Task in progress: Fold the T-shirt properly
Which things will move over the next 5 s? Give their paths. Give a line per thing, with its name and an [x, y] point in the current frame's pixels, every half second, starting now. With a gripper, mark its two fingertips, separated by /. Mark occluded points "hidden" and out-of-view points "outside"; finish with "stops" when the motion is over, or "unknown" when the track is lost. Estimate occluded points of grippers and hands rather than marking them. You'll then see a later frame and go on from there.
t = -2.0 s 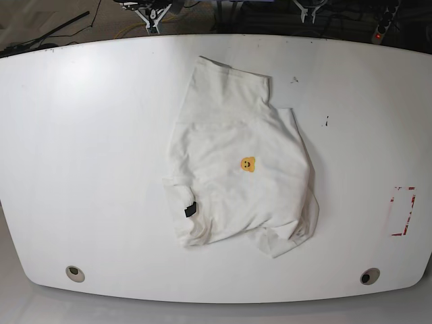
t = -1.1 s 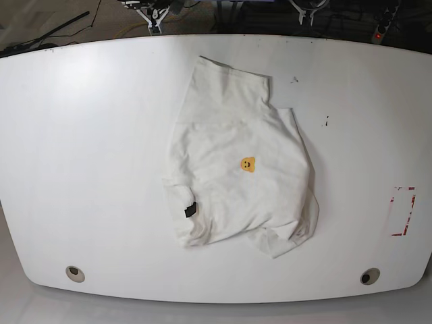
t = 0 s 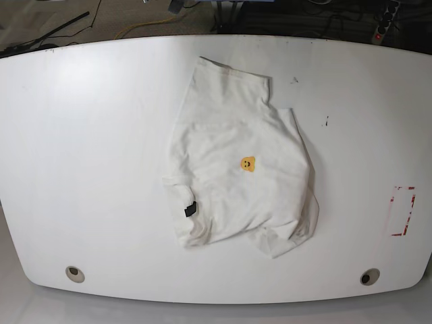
white printed T-shirt: [240, 165] [240, 165] [240, 165] [240, 165] [240, 165] [240, 165] [240, 165] [238, 170] [233, 183] [227, 196] [224, 204]
robot's left gripper: outside [343, 1]/outside [348, 15]/[319, 7] [352, 28]/[315, 19] [360, 41]/[324, 36] [362, 61]/[324, 55] [362, 64]/[325, 58] [363, 80]/[326, 75] [357, 115]/[320, 111] [344, 162]/[308, 161] [314, 177]/[280, 180]
robot's right gripper: outside outside [164, 6]/[159, 8] [173, 56]/[168, 58] [180, 104]/[159, 111] [185, 136]/[157, 147] [192, 143]/[167, 149] [188, 156]/[187, 156] [176, 205]/[175, 206] [161, 261]/[160, 262] [154, 275]/[153, 276]

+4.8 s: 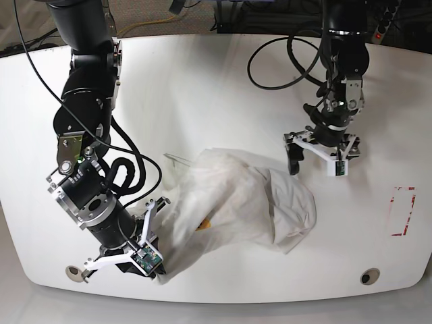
white printed T-shirt: [224, 204] [224, 204] [225, 203] [228, 208] [242, 230] [252, 230] [259, 175] [256, 159] stops
robot's left gripper: [332, 174]/[298, 177] [304, 180]/[272, 184] [284, 189]/[283, 189] [323, 197]/[321, 197] [389, 242]/[387, 243] [380, 236]/[378, 236] [353, 160]/[351, 159] [361, 131]/[323, 120] [409, 159]/[372, 154] [410, 159]/[378, 160] [419, 164]/[389, 168]
robot's right gripper: [155, 276]/[154, 277] [154, 274]/[153, 275] [153, 274]/[152, 275] [143, 283]/[142, 285] outside [143, 295]/[142, 296] [130, 212]/[129, 212] [122, 187]/[121, 188] [121, 188]/[120, 189] [122, 188]/[121, 188] [128, 188]/[127, 188]

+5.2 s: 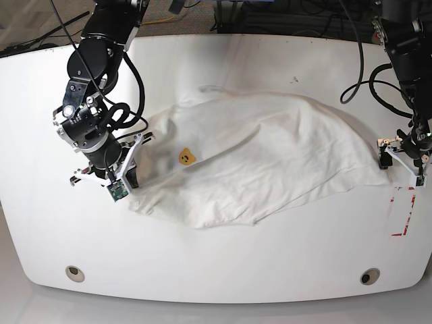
white printed T-shirt: [255, 157] [254, 157] [253, 157] [249, 159] [232, 168] [225, 168] [225, 168] [225, 168] [225, 168] [224, 169] [221, 172]
robot's left gripper: [416, 170]/[386, 172] [405, 175]/[375, 175] [381, 180]/[373, 179] [387, 173]/[385, 173] [415, 193]/[413, 192] [410, 181]/[382, 173] [390, 166]/[364, 160] [379, 173]/[354, 167] [367, 175]/[364, 174] [403, 209]/[400, 208] [417, 224]/[412, 222]
robot's right gripper: [131, 187]/[129, 188] [132, 187]/[131, 188] [132, 187]/[131, 187] [123, 189]/[122, 190] [91, 211]/[89, 212] [92, 207]/[91, 208] [93, 205]/[91, 206] [100, 203]/[99, 203] [99, 203]/[98, 203] [86, 219]/[84, 219] [87, 218]/[86, 219]

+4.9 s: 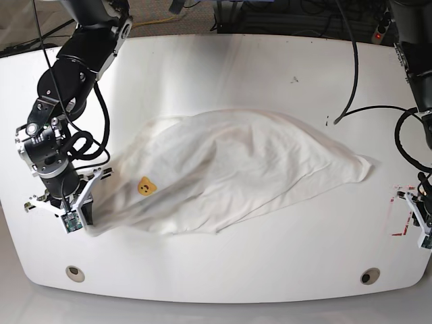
white printed T-shirt: [221, 172] [220, 170] [220, 169] [221, 170] [224, 178] [227, 219] [234, 228] [247, 183] [258, 144] [257, 131] [257, 131]
robot's left gripper: [422, 232]/[419, 231] [387, 193]/[361, 183] [381, 181]/[356, 175] [363, 179]/[351, 177] [373, 187]/[372, 187] [407, 238]/[406, 238] outside [427, 188]/[426, 188] [421, 131]/[419, 130] [408, 115]/[407, 115] [408, 115]/[407, 115]
robot's right gripper: [84, 225]/[83, 226] [96, 197]/[95, 197] [99, 193]/[98, 193] [99, 193]/[98, 193] [96, 204]/[95, 204] [76, 255]/[75, 255] [61, 264]/[59, 264] [88, 182]/[87, 183] [99, 124]/[98, 124] [120, 87]/[95, 91] [109, 125]/[82, 129]

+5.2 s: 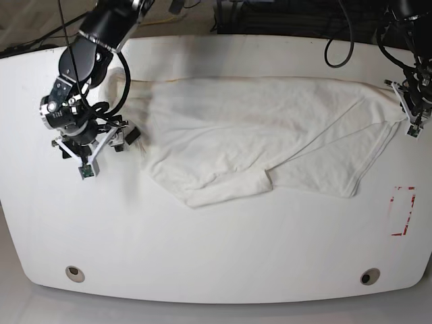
white printed T-shirt: [257, 131] [257, 131] [258, 131] [258, 131] [241, 153] [242, 220] [274, 270] [258, 229] [242, 189] [229, 154] [227, 141]
robot's left gripper: [407, 116]/[406, 115] [407, 116]/[406, 115] [407, 116]/[406, 115] [407, 121]/[406, 121] [403, 151]/[402, 150] [427, 231]/[426, 231] outside outside [408, 169]/[407, 169] [396, 123]/[395, 123] [386, 112]/[381, 109]
robot's right gripper: [116, 150]/[89, 154] [147, 183]/[125, 185] [172, 176]/[150, 179] [170, 176]/[169, 176] [142, 195]/[141, 195] [112, 282]/[111, 282] outside [76, 290]/[75, 291] [91, 184]/[90, 184] [88, 118]/[87, 118] [94, 90]/[88, 91]

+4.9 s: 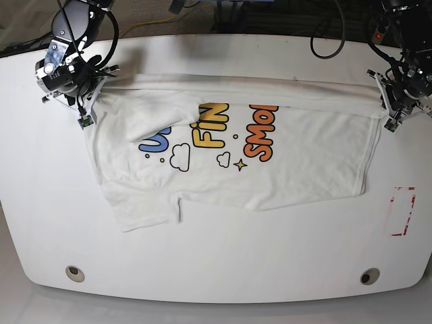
white printed T-shirt: [227, 142] [225, 136] [224, 133] [224, 133] [222, 135] [222, 136] [222, 137] [222, 139] [222, 140] [223, 136] [225, 130]
robot's left gripper: [388, 113]/[386, 112] [400, 128]/[375, 111] [419, 135]/[392, 124] [374, 120]/[352, 107] [376, 120]/[355, 108] [376, 117]/[355, 106] [375, 117]/[355, 105] [375, 117]/[355, 105] [375, 115]/[355, 104] [374, 108]/[353, 96] [375, 87]/[354, 77]
robot's right gripper: [92, 94]/[90, 95] [105, 70]/[82, 79] [107, 84]/[84, 92] [105, 101]/[82, 107] [135, 131]/[113, 138] [139, 127]/[119, 131] [135, 135]/[134, 135] [145, 143]/[125, 146] [111, 111]/[85, 117] [102, 83]/[77, 87] [102, 72]/[78, 77]

